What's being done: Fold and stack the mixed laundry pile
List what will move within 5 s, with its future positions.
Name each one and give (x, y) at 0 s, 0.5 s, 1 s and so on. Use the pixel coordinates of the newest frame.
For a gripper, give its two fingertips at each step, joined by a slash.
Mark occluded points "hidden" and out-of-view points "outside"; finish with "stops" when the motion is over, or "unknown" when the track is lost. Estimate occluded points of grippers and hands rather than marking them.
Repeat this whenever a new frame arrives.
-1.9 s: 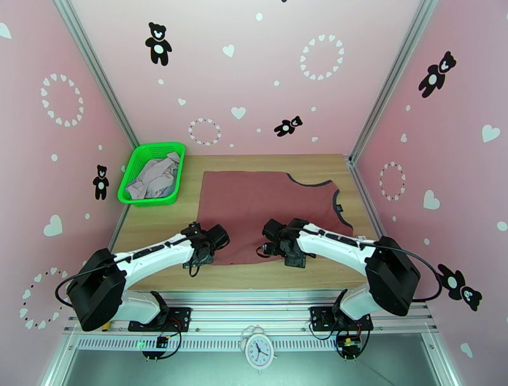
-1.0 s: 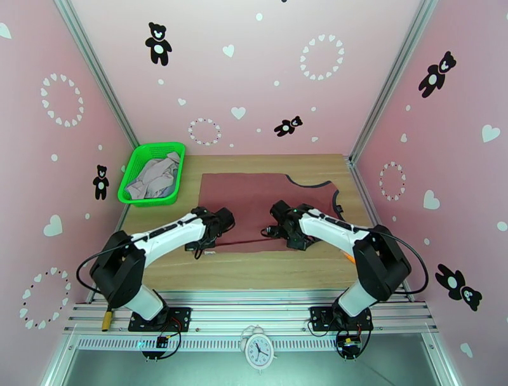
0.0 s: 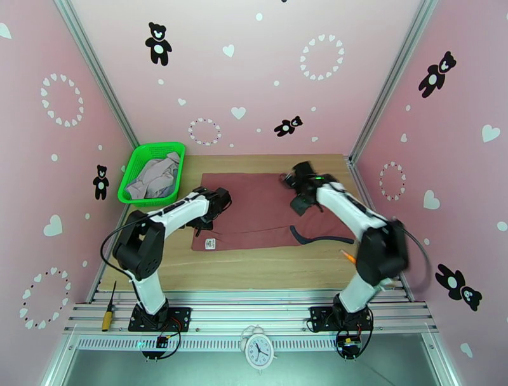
left gripper: (201, 228)/(196, 233) (201, 201)/(203, 202) (201, 180)/(207, 178) (202, 179)/(208, 177) (206, 176)/(210, 174) (208, 174)/(210, 173) (208, 174)/(211, 173) (207, 173)/(209, 172) (201, 174)/(204, 173) (199, 188)/(202, 187) (198, 206)/(200, 205)
right gripper: (293, 204)/(298, 209) (291, 199)/(296, 204) (289, 197)/(293, 202) (286, 202)/(290, 207) (282, 184)/(287, 189) (282, 173)/(287, 176) (284, 175)/(287, 177) (285, 175)/(287, 176) (286, 173)/(289, 175) (288, 182)/(290, 183) (289, 192)/(292, 194)

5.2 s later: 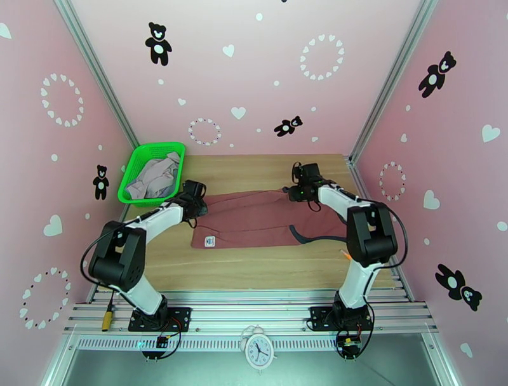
maroon tank top: (272, 218) (272, 218) (273, 219) (273, 219) (273, 219) (273, 219) (278, 210) (280, 205) stops
left gripper: (198, 213)/(200, 212) (196, 199)/(203, 196) (196, 205)/(202, 202) (195, 211)/(201, 208) (189, 209)/(196, 205) (175, 209)/(184, 204) (173, 222)/(183, 218) (182, 223)/(191, 219) (193, 215)/(201, 212) (205, 207)/(210, 206) (204, 210)/(208, 208)
right gripper: (290, 196)/(292, 199) (287, 181)/(293, 183) (289, 190)/(294, 192) (291, 199)/(295, 201) (298, 197)/(302, 199) (309, 196)/(313, 198) (309, 184)/(312, 186) (285, 192)/(288, 194) (247, 217)/(252, 220) (210, 242)/(215, 246) (206, 242)/(210, 246)

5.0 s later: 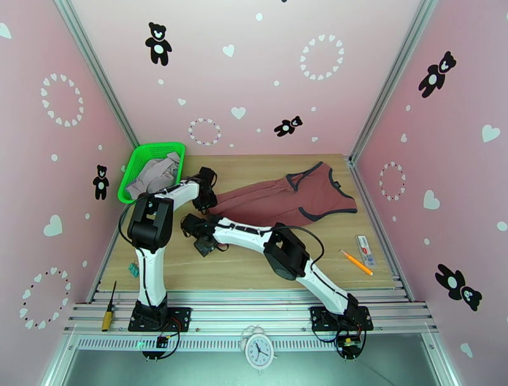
maroon tank top: (280, 205) (280, 205) (280, 205) (280, 206) (283, 204) (291, 200) stops
left gripper: (204, 210)/(208, 208) (205, 210)/(207, 209) (205, 209)/(207, 209) (207, 210)/(209, 209) (220, 205)/(222, 204) (247, 188)/(249, 188) (265, 184)/(267, 183) (276, 185)/(278, 183) (276, 184)/(280, 181) (254, 189)/(260, 187) (251, 191)/(256, 190)
right gripper: (206, 242)/(210, 246) (209, 242)/(212, 245) (209, 243)/(211, 245) (208, 242)/(210, 244) (221, 238)/(224, 240) (257, 232)/(259, 233) (277, 229)/(279, 230) (284, 228)/(287, 230) (295, 223)/(298, 224) (295, 218)/(299, 220) (287, 222)/(291, 224)

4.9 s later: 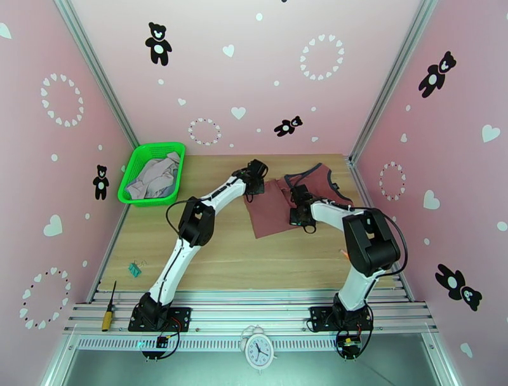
maroon tank top: (296, 199) (282, 210) (274, 217) (274, 217) (273, 218) (267, 222) stops
left gripper: (252, 193)/(257, 192) (246, 181)/(252, 180) (237, 181)/(244, 179) (231, 204)/(236, 202) (234, 208)/(237, 207) (237, 189)/(240, 188) (234, 190)/(238, 189) (231, 200)/(237, 198) (232, 226)/(238, 224) (235, 255)/(240, 253) (242, 260)/(249, 259)
right gripper: (293, 222)/(296, 223) (266, 225)/(269, 226) (256, 208)/(260, 210) (267, 186)/(272, 188) (270, 200)/(274, 202) (270, 209)/(273, 211) (269, 194)/(274, 197) (272, 184)/(276, 186) (280, 178)/(285, 181) (289, 173)/(294, 178) (292, 206)/(297, 212)

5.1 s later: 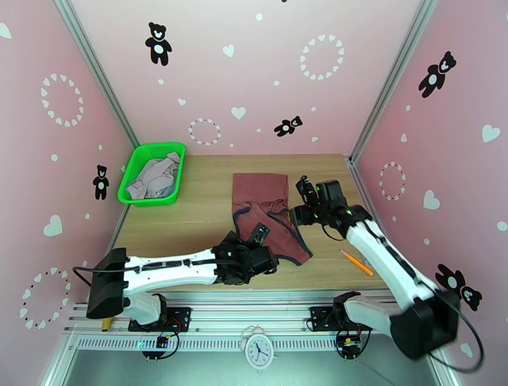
maroon tank top: (266, 222) (266, 222) (266, 222) (266, 222) (265, 221) (264, 217) (263, 209) (261, 200) (260, 194) stops
left gripper: (245, 258)/(252, 257) (239, 262)/(245, 262) (239, 265)/(244, 264) (240, 265)/(244, 264) (240, 263)/(244, 263) (241, 251)/(244, 250) (241, 223)/(244, 222) (242, 195)/(244, 195) (244, 176)/(247, 176) (244, 171)/(248, 170) (222, 164)/(229, 162)
right gripper: (292, 218)/(297, 224) (297, 218)/(301, 225) (298, 218)/(302, 224) (301, 226)/(307, 232) (300, 247)/(304, 250) (296, 251)/(299, 252) (289, 224)/(292, 226) (282, 198)/(285, 200) (279, 181)/(281, 183) (278, 179)/(282, 181) (295, 168)/(299, 172)

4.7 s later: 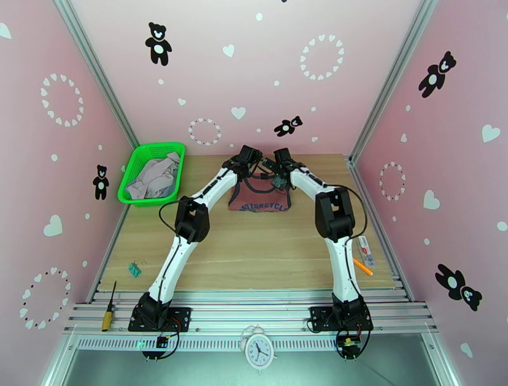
maroon tank top: (260, 191) (260, 191) (258, 185) (256, 178) (254, 172) (252, 170) stops
light grey garment: (154, 176) (154, 176) (154, 176) (154, 176) (154, 176) (154, 176) (154, 176) (154, 176) (154, 176) (154, 167) (155, 149)
left gripper: (244, 170)/(248, 169) (211, 161)/(219, 159) (218, 169)/(225, 168) (227, 179)/(233, 178) (235, 185)/(239, 184) (226, 164)/(233, 163) (209, 156)/(217, 154) (175, 173)/(183, 169) (154, 184)/(160, 180) (150, 172)/(153, 170) (140, 148)/(142, 146)
right gripper: (278, 179)/(283, 181) (303, 162)/(308, 168) (294, 169)/(298, 173) (282, 178)/(286, 180) (273, 184)/(276, 186) (276, 175)/(280, 178) (277, 178)/(281, 182) (271, 203)/(275, 208) (265, 221)/(269, 226) stops

